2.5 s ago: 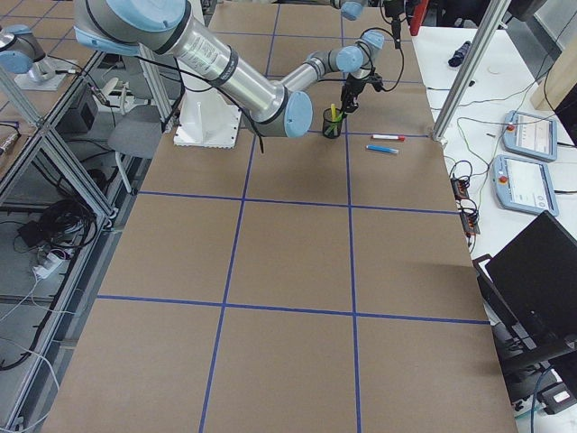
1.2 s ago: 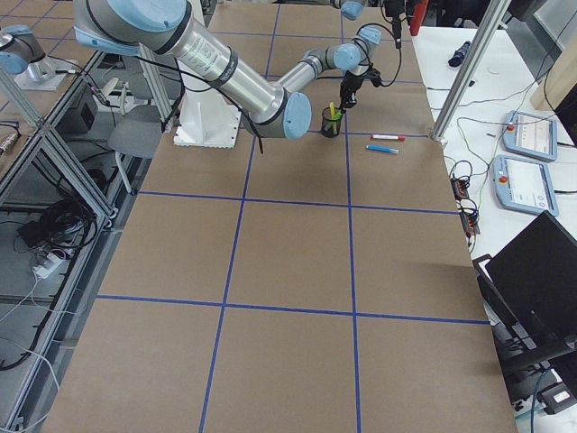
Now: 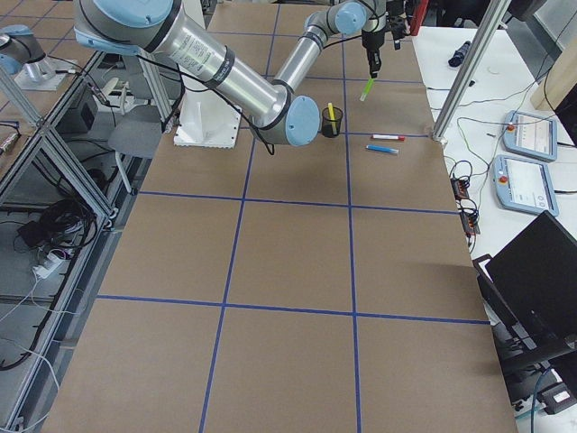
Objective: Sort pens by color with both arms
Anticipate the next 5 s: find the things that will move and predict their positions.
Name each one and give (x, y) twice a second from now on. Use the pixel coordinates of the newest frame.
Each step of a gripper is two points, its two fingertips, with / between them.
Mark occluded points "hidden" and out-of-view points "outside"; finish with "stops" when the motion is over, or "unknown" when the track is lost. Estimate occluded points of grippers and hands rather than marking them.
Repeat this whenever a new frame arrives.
green highlighter pen: (367, 89) (380, 98) (393, 107) (402, 114) (403, 113) (403, 114) (402, 116) (397, 120) (388, 127) (383, 131) (383, 132)
robot's left gripper: (397, 45)/(397, 50) (394, 45)/(394, 51) (391, 45)/(391, 51) (388, 49)/(388, 55) (385, 52)/(385, 58) stops
robot's right gripper: (373, 75)/(374, 78) (385, 82)/(385, 85) (393, 93)/(394, 95) (397, 103)/(398, 105) (397, 104)/(397, 106) (398, 100)/(398, 102) (397, 103)/(398, 105) (395, 108)/(395, 110) (393, 109)/(394, 111) (389, 100)/(393, 109) (394, 82)/(403, 92)

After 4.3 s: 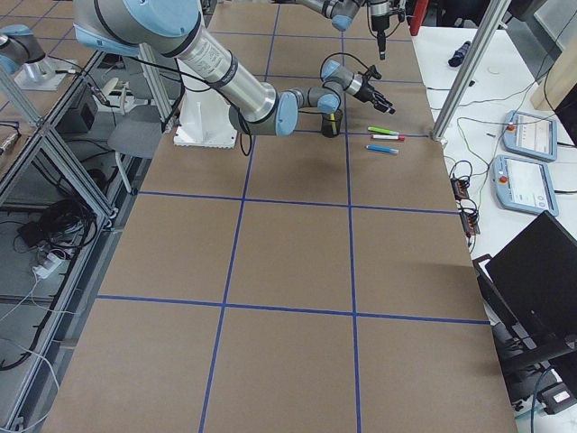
yellow highlighter pen: (333, 118) (333, 118) (333, 118) (333, 118) hidden hidden (333, 118) (333, 118) (334, 118) (334, 116) (331, 104)
robot's left gripper: (382, 54)/(382, 60) (383, 53)/(384, 60) (387, 53)/(388, 58) (377, 61)/(374, 66) (371, 76)/(360, 85) (360, 89)/(346, 98) (349, 95)/(334, 103) (343, 100)/(328, 107) (340, 102)/(329, 107) (334, 106)/(330, 108) (328, 98)/(325, 99)
robot's right gripper: (392, 107)/(394, 112) (389, 89)/(397, 98) (400, 82)/(410, 91) (414, 101)/(428, 109) (415, 118)/(429, 130) (415, 127)/(427, 142) (414, 132)/(425, 148) stops

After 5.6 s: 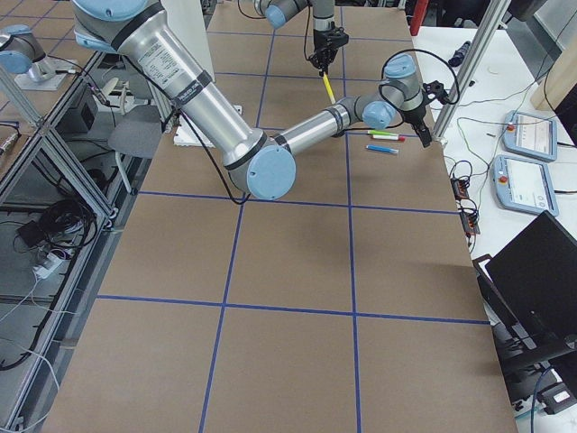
yellow highlighter pen: (328, 88) hidden hidden hidden hidden (390, 110) (389, 117) (386, 125) stops
robot's left gripper: (325, 76)/(322, 78) (341, 65)/(339, 67) (367, 81)/(366, 83) (381, 101)/(381, 103) (382, 110)/(383, 112) (381, 112)/(382, 114) (379, 115)/(380, 117) (378, 110)/(380, 118) (393, 83)/(393, 95) (406, 48)/(407, 59) (398, 33)/(398, 42)
robot's right gripper: (416, 129)/(426, 146) (415, 127)/(426, 143) (414, 127)/(425, 143) (414, 128)/(425, 144) (414, 129)/(425, 145) (414, 130)/(424, 146) (414, 130)/(424, 147) (415, 131)/(425, 147) (423, 121)/(435, 138) (430, 124)/(440, 145) (408, 138)/(410, 165)

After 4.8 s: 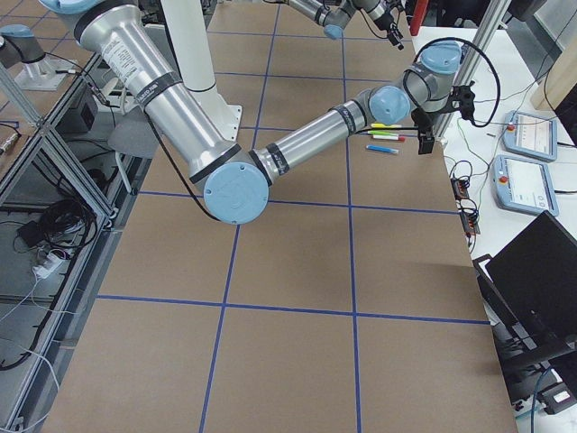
robot's left gripper: (402, 39)/(403, 49) (393, 24)/(393, 32) (378, 16)/(379, 23) (365, 11)/(364, 18) (357, 6)/(354, 13) (346, 0)/(344, 8) outside outside stops
robot's right gripper: (418, 128)/(422, 153) (396, 160)/(395, 186) (384, 183)/(379, 210) (367, 187)/(357, 213) (343, 215)/(338, 244) (315, 269)/(311, 300) (306, 285)/(299, 317) (305, 286)/(298, 318) (311, 279)/(304, 310) (312, 271)/(307, 303) (312, 270)/(307, 301)

